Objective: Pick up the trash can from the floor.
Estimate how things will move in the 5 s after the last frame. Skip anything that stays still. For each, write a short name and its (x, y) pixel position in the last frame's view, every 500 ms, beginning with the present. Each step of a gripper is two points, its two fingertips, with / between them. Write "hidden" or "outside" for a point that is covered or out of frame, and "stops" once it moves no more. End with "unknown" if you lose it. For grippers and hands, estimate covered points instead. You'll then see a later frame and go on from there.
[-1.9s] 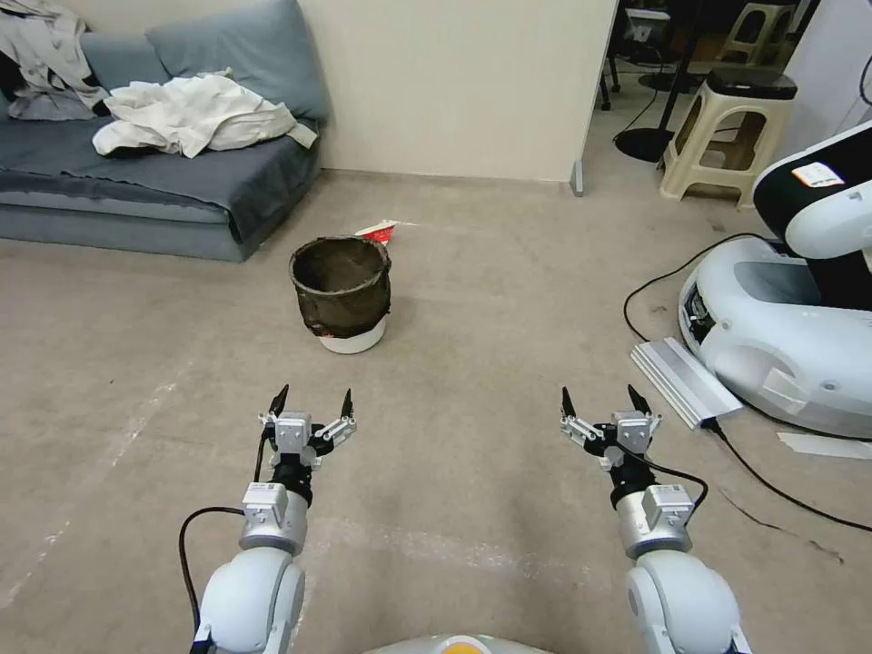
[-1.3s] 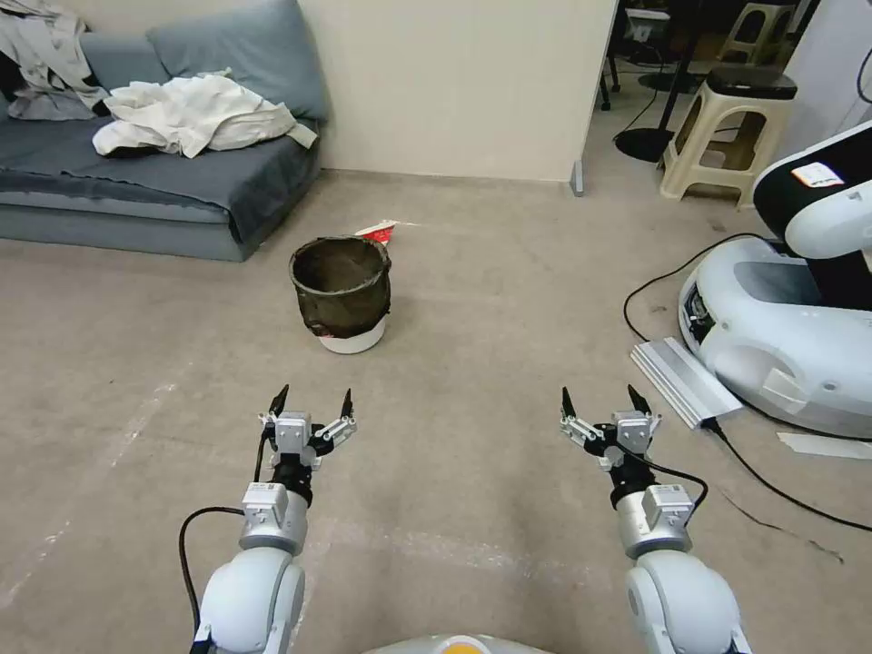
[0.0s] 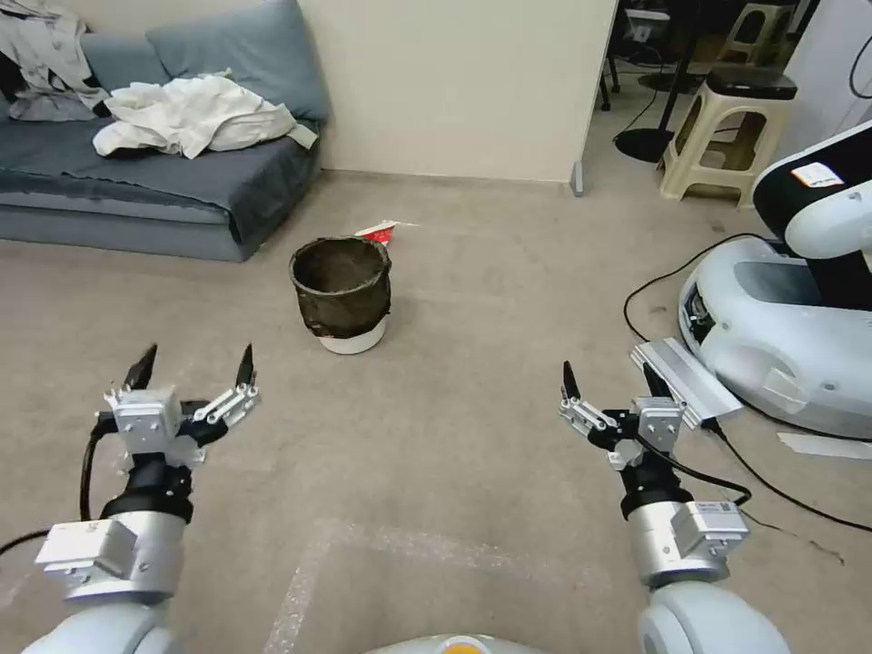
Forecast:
trash can with black liner: (342, 294) (342, 294) (342, 294) (342, 294) (369, 291) (396, 287) (424, 285) (424, 297) (424, 319) (422, 350) (420, 381)
robot's left gripper: (156, 349)/(251, 346) (163, 364)/(256, 361) (168, 380)/(260, 377) (164, 386)/(256, 382) (163, 381)/(255, 377) (167, 387)/(257, 383) (166, 382)/(257, 379) (164, 383)/(255, 380) stops

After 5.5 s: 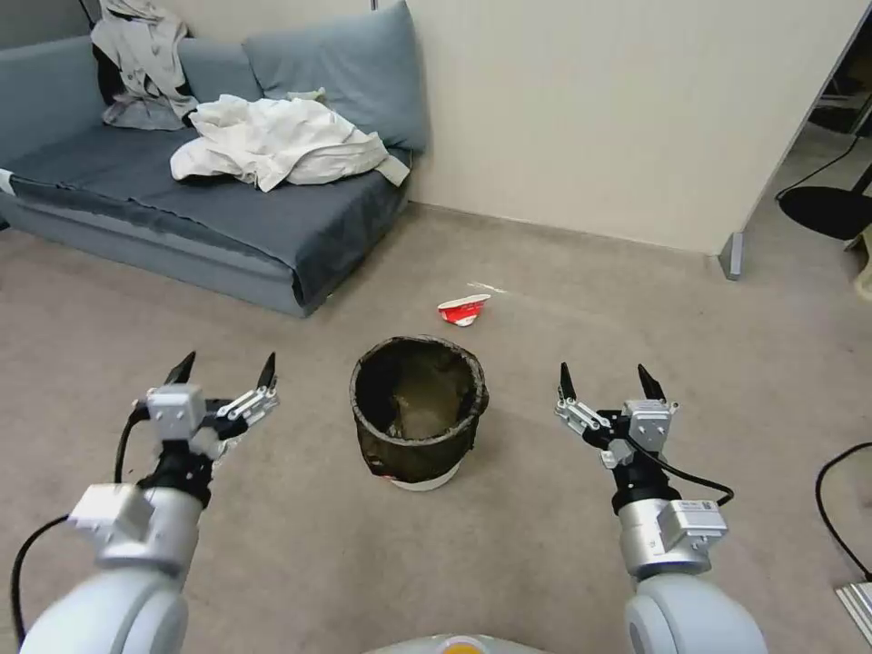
robot's left gripper: (194, 355)/(274, 354) (265, 343)/(329, 349) (328, 357)/(384, 364) (334, 373)/(388, 375) (328, 387)/(381, 388) (337, 395)/(389, 396) (344, 397)/(394, 397) (346, 399)/(393, 399) (358, 401)/(378, 401) (365, 402)/(368, 402) (358, 391)/(358, 391)

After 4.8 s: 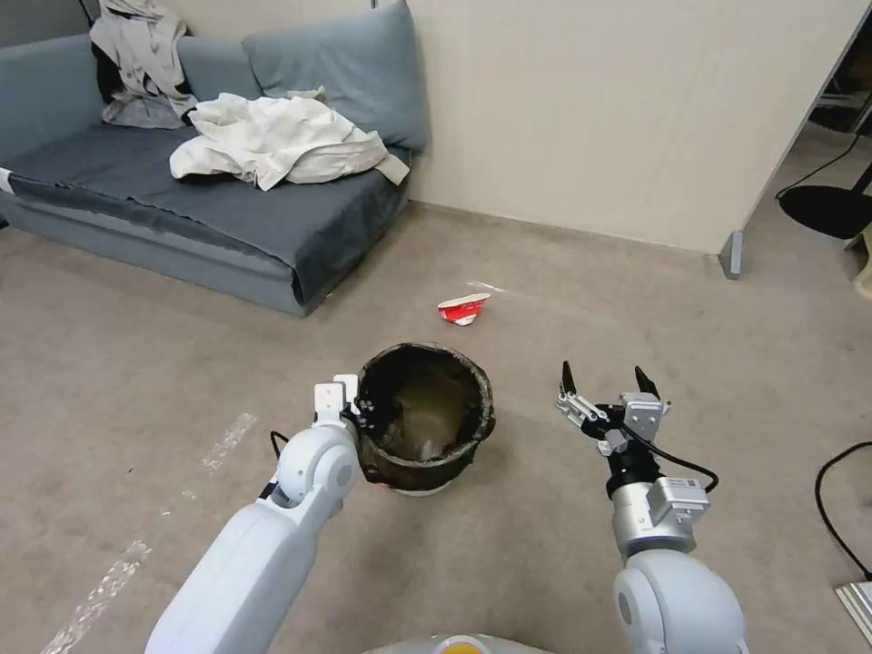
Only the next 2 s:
trash can with black liner: (422, 418) (405, 402) (393, 391) (387, 394) (380, 401)
robot's left gripper: (361, 399)/(363, 398) (342, 380)/(343, 380) (322, 366)/(322, 366) (310, 374)/(311, 374) (305, 378)/(306, 378)

